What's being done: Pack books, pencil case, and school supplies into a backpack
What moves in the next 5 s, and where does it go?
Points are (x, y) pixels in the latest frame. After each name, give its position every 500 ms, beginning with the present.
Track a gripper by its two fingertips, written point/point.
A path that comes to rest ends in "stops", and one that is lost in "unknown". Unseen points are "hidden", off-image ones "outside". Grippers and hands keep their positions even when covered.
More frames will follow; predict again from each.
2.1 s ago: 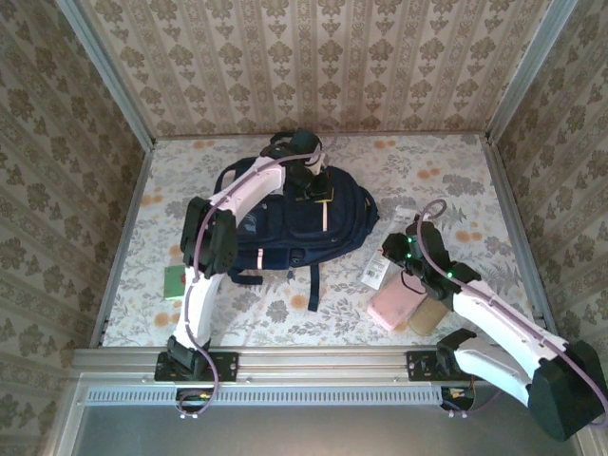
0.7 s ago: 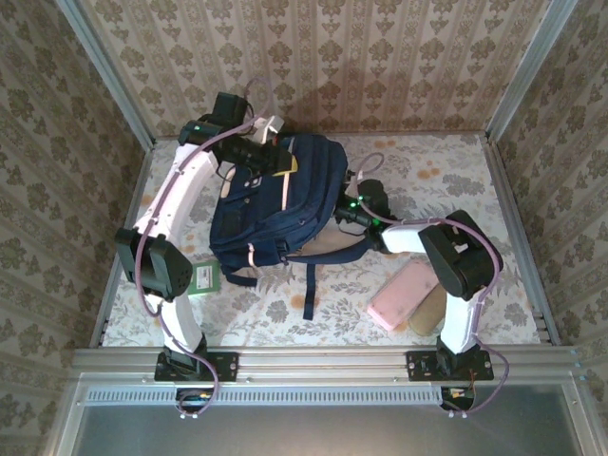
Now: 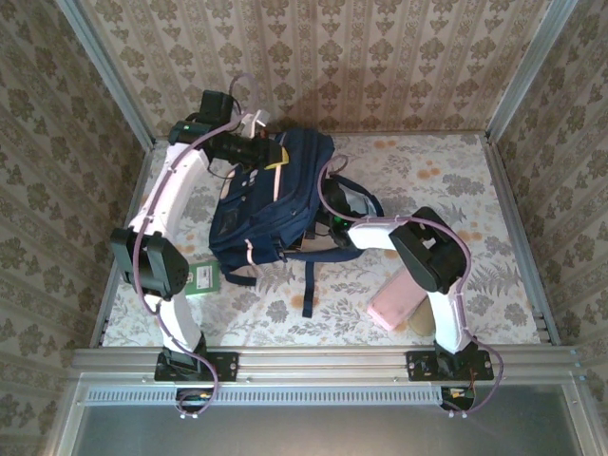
navy backpack: (290, 202) (290, 201) (288, 200) (282, 200) (279, 202) (280, 209) (282, 214) (283, 214) (282, 214) (284, 214) (288, 212)
green book: (192, 280) (192, 280) (192, 280) (192, 280) (192, 280) (192, 280) (192, 280) (193, 280) (198, 280) (210, 283) (232, 290)
left gripper: (289, 157)/(287, 162) (285, 156)/(283, 162) (283, 156)/(281, 161) (277, 153)/(275, 159) (279, 158)/(277, 164) (292, 173)/(282, 182) (274, 198)/(248, 218) (200, 237)/(171, 274) (196, 252)/(171, 286) (205, 263)/(181, 294) (228, 270)/(203, 298)
right gripper: (298, 212)/(300, 220) (310, 195)/(308, 214) (305, 199)/(304, 216) (301, 196)/(300, 211) (312, 193)/(313, 206) (345, 198)/(349, 209) (347, 222)/(352, 236) (283, 260)/(292, 277) (282, 265)/(292, 281) (279, 271)/(291, 287) (275, 277)/(289, 292)

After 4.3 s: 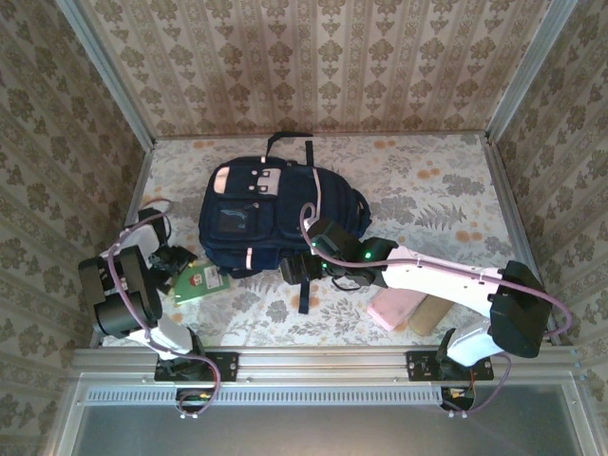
navy backpack: (282, 215) (286, 213) (290, 211) stops
green book: (200, 280) (222, 287) (243, 293) (263, 299) (263, 300) (265, 302) (276, 296) (310, 258) (325, 226) (323, 223) (323, 219)
left gripper: (195, 260)/(171, 292) (217, 267)/(193, 296) (240, 273)/(214, 301) (261, 279)/(235, 305) (260, 280)/(234, 305) (256, 275)/(233, 299) (251, 260)/(233, 281) (264, 241)/(252, 257) (305, 216)/(294, 232) (318, 215)/(313, 223) (317, 211)/(313, 219)
right gripper: (281, 268)/(293, 284) (277, 274)/(290, 290) (272, 280)/(287, 295) (268, 286)/(285, 300) (269, 288)/(285, 302) (273, 290)/(286, 302) (290, 285)/(295, 292) (325, 254)/(329, 261) (342, 225)/(345, 232) (340, 222)/(348, 233) (338, 216)/(356, 240)

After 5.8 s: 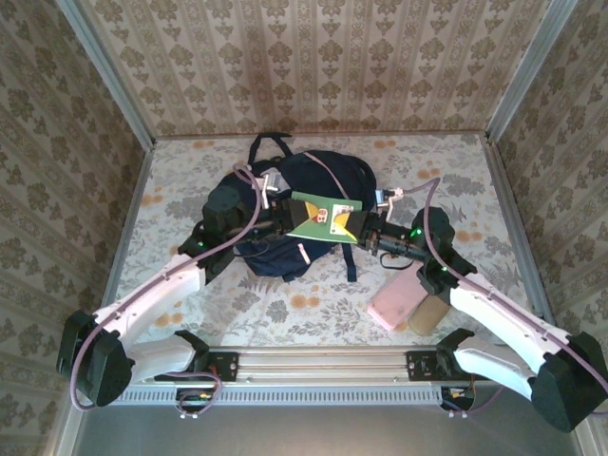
navy backpack: (294, 209) (294, 209) (294, 209) (294, 209) (293, 216) (291, 221) (287, 224) (284, 228) (281, 233) stops
green book: (325, 218) (380, 226) (414, 231) (416, 229) (414, 230) (405, 232) (395, 234) hidden hidden hidden hidden
left gripper: (318, 211)/(314, 219) (309, 199)/(289, 222) (328, 180)/(306, 200) (348, 178)/(321, 198) (341, 191)/(328, 202) (325, 198)/(321, 203) (302, 197)/(300, 203) (289, 199)/(287, 205) (277, 201)/(275, 206) (271, 200)/(269, 205) (269, 201)/(267, 207)
right gripper: (334, 219)/(337, 227) (383, 235)/(387, 241) (409, 243)/(413, 250) (409, 241)/(412, 248) (407, 242)/(410, 249) (401, 243)/(405, 249) (379, 240)/(382, 247) (340, 234)/(342, 241) (301, 228)/(303, 236) (284, 226)/(287, 239) (298, 225)/(303, 240)

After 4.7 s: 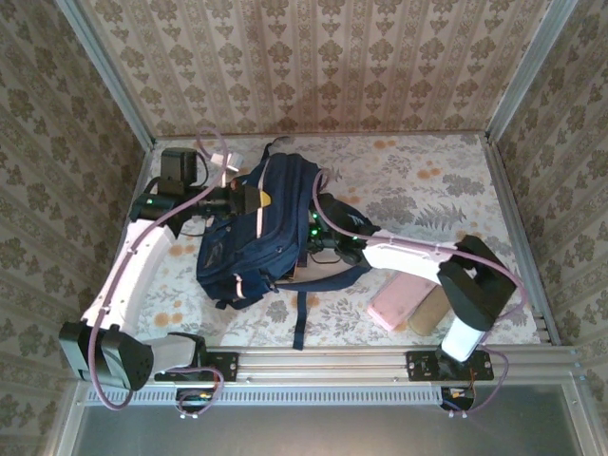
navy backpack: (279, 233) (279, 234) (278, 238) (277, 239) (277, 239) (277, 239) (277, 240) (283, 241) (300, 244) (301, 242) (294, 238)
tan glasses case: (433, 309) (433, 309) (433, 309) (433, 309) (430, 306) (428, 303) (422, 283) (415, 256) hidden hidden hidden
pink pencil case: (404, 294) (404, 294) (404, 294) (404, 294) (400, 293) (394, 290) (389, 288) (393, 292) (405, 301) (409, 304) (409, 304)
left gripper: (271, 199)/(269, 204) (267, 204)/(265, 209) (269, 214)/(267, 220) (271, 221)/(270, 227) (272, 223)/(270, 229) (272, 223)/(270, 229) (274, 222)/(273, 228) (282, 218)/(280, 223) (294, 209)/(292, 215) (291, 206)/(288, 211) (280, 205)/(278, 211)
right gripper: (283, 226)/(288, 242) (312, 224)/(317, 237) (395, 258)/(422, 281) (418, 288)/(445, 316) (416, 292)/(442, 318) (413, 292)/(438, 316) (407, 276)/(429, 296) (382, 249)/(400, 264) (331, 237)/(345, 251) (311, 228)/(322, 244) (305, 222)/(314, 239)

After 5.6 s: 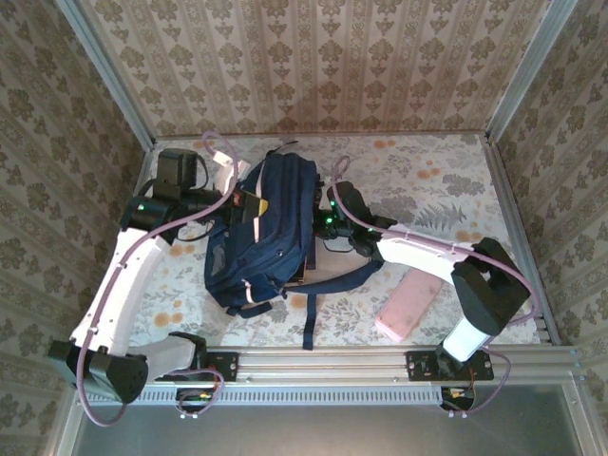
navy backpack: (286, 234) (278, 235) (272, 243) stops
pink pencil case: (409, 304) (409, 304) (409, 304) (407, 302) (405, 302) (396, 281) (381, 242) (377, 235) (374, 231) (339, 231) (314, 245)
left gripper: (268, 204)/(266, 210) (278, 201)/(275, 208) (289, 206)/(278, 215) (288, 215)/(274, 227) (301, 223)/(286, 236) (331, 231)/(314, 244) (370, 238)/(354, 250) (374, 237)/(366, 245) (370, 234)/(366, 239) (330, 240)/(326, 246) (301, 258)/(298, 264)
right gripper: (298, 215)/(306, 233) (335, 214)/(346, 230) (383, 260)/(423, 288) (389, 278)/(434, 310) (387, 281)/(428, 310) (381, 260)/(416, 287) (371, 220)/(399, 248) (368, 210)/(398, 241) (367, 200)/(399, 231) (364, 195)/(395, 218) (339, 213)/(357, 226)

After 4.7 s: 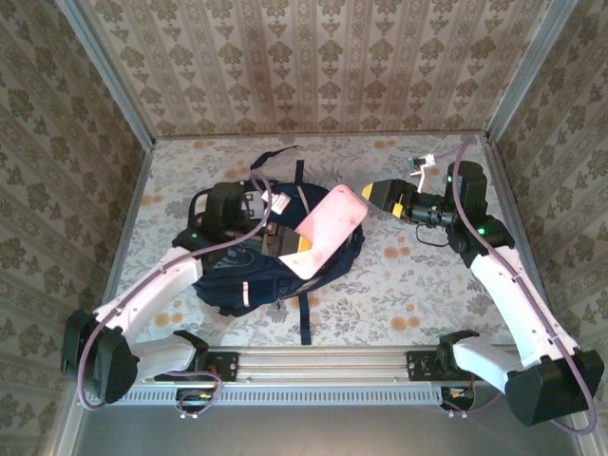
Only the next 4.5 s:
navy backpack: (272, 245) (272, 245) (272, 245) (272, 245) (272, 245) (272, 245) (272, 245) (272, 245) (273, 240) (283, 238)
pink pencil case: (323, 232) (308, 255) (308, 256) (335, 228) (369, 214) (399, 222) (407, 228) (407, 227) (410, 228) (386, 218)
left gripper: (312, 243)/(308, 249) (295, 268)/(291, 274) (295, 269)/(291, 275) (285, 246)/(274, 255) (296, 227)/(280, 238) (321, 216)/(302, 228) (321, 214)/(307, 224) (318, 217)/(311, 223) (308, 202)/(304, 208) (288, 196)/(286, 202)
right gripper: (363, 192)/(393, 213) (323, 227)/(333, 236) (322, 228)/(328, 234) (353, 208)/(358, 214) (388, 202)/(393, 209) (415, 218)/(420, 225) (420, 225)/(425, 233) (421, 224)/(425, 232) (423, 225)/(428, 233) (404, 214)/(409, 221)

